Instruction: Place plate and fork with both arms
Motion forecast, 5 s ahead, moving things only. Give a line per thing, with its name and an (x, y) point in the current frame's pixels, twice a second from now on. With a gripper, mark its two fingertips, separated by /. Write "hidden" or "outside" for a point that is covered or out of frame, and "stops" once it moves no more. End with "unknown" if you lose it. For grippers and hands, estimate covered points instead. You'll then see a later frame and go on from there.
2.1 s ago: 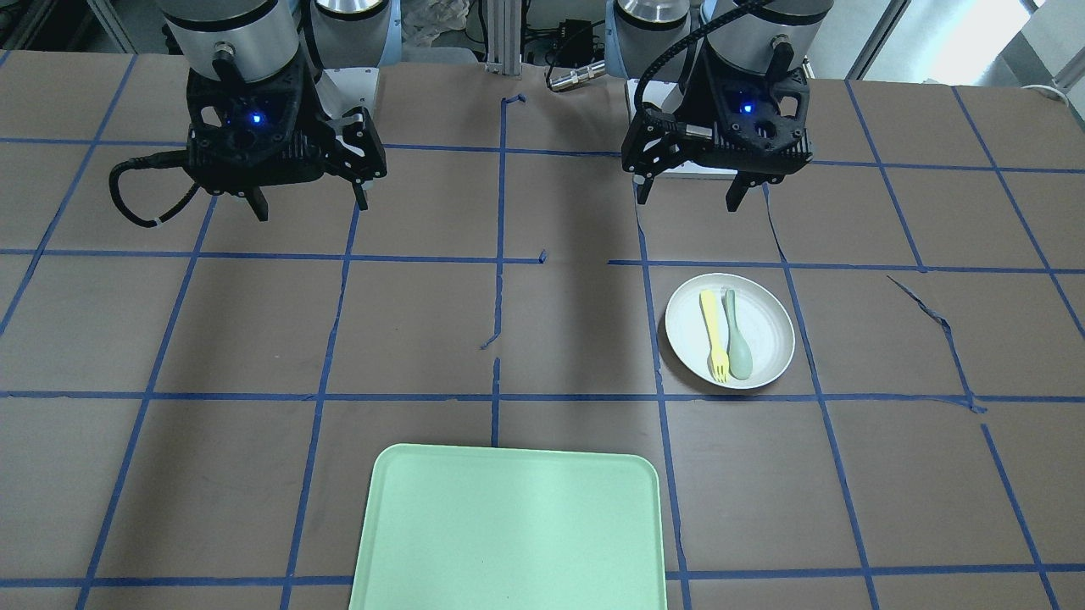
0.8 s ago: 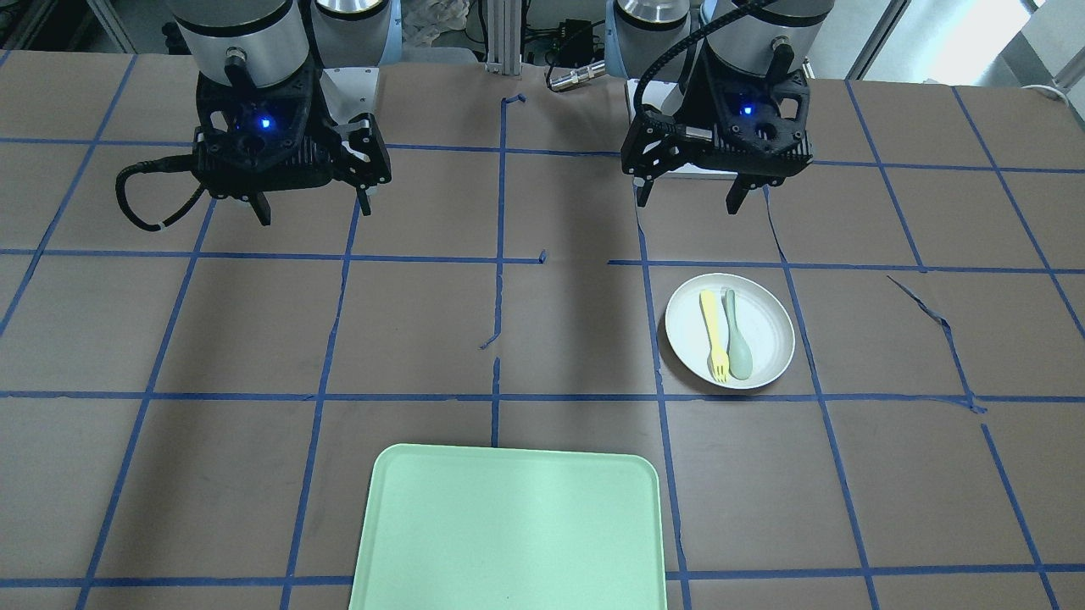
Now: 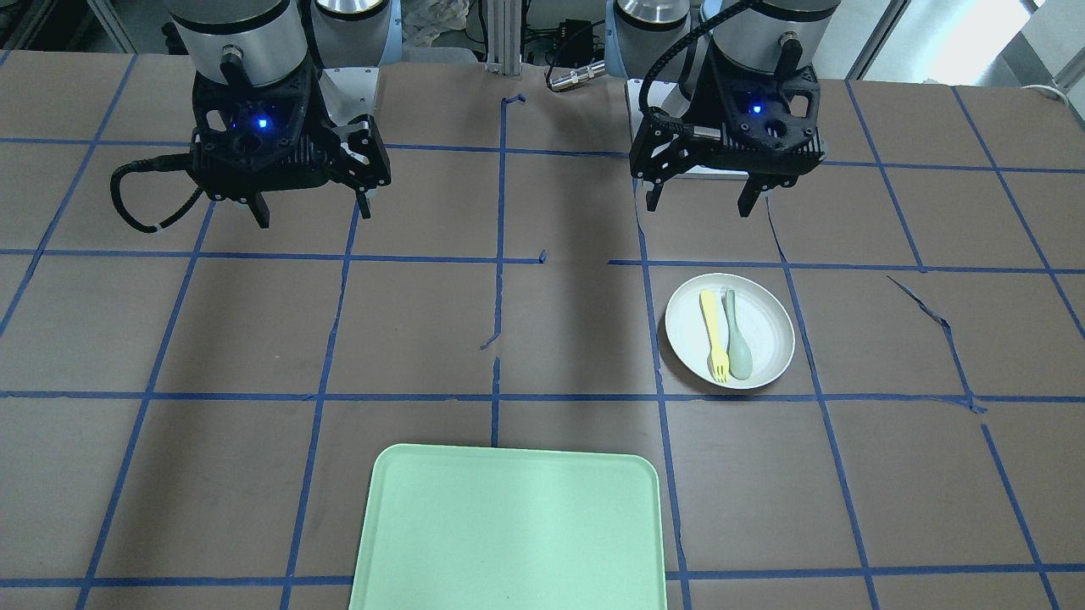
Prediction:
white round plate: (729, 330) (729, 330) (729, 330) (730, 329) (733, 326) (707, 355) (661, 405) (618, 452) (591, 489) (563, 526) (546, 549)
yellow plastic fork: (714, 336) (714, 336) (714, 336) (715, 334) (716, 330) (691, 359) (648, 408) (607, 456) (581, 496) (555, 535) (539, 559)
pale green spoon: (736, 336) (736, 336) (736, 336) (737, 334) (740, 330) (716, 358) (675, 405) (636, 451) (609, 491) (582, 530) (566, 554)
robot's left gripper: (738, 211)/(653, 206) (774, 245)/(697, 246) (818, 307)/(763, 309) (806, 314)/(762, 317) (794, 320)/(767, 322) (779, 328)/(773, 328) (744, 365)/(742, 365) (677, 450)/(674, 450) (621, 525)/(618, 525) (616, 545)/(611, 546) (696, 485)/(644, 495)

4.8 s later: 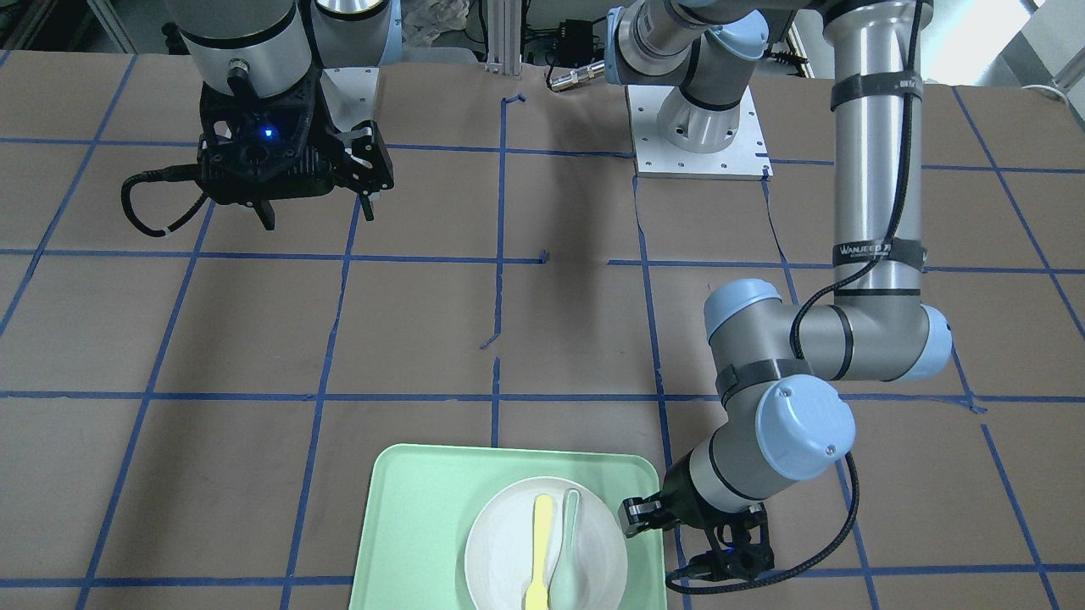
robot's left gripper: (656, 524)/(625, 530) (742, 384)/(672, 397) (750, 242)/(672, 249) (730, 218)/(653, 223) stops
robot's right gripper: (365, 217)/(275, 226) (363, 217)/(273, 225) (362, 218)/(272, 226) (381, 269)/(290, 274) (461, 400)/(382, 407) (524, 486)/(457, 492) (538, 509)/(491, 512) (548, 524)/(504, 525) (542, 527)/(513, 528) stops

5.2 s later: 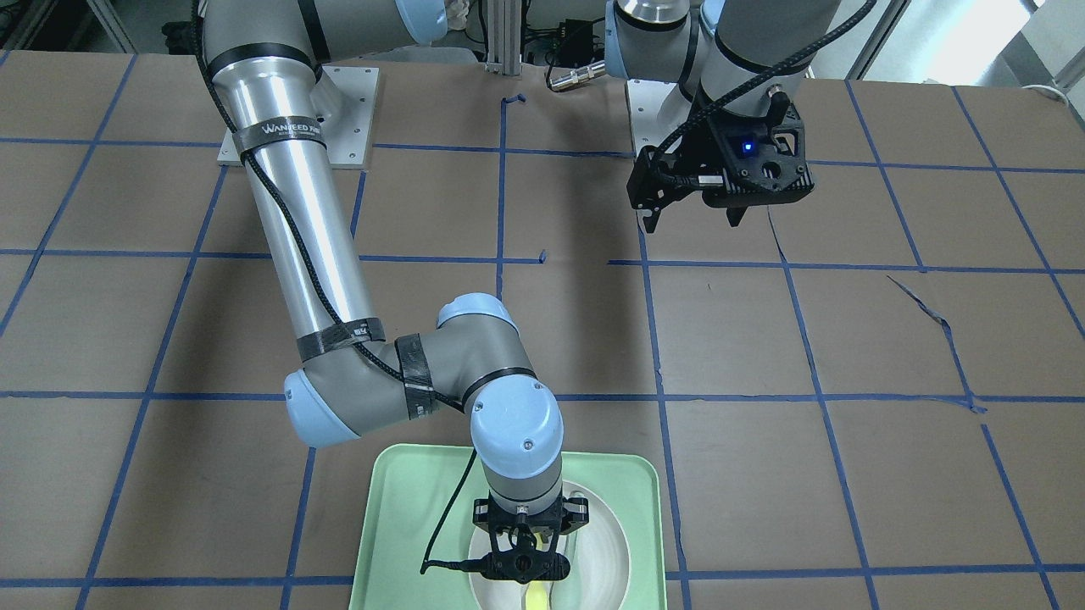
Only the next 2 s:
yellow plastic fork: (539, 561) (495, 555) (451, 550) (419, 546) (419, 546)
robot's right gripper: (538, 532)/(521, 532) (518, 529)/(499, 530) (433, 525)/(415, 526) (430, 515)/(404, 515) (413, 438)/(336, 440)

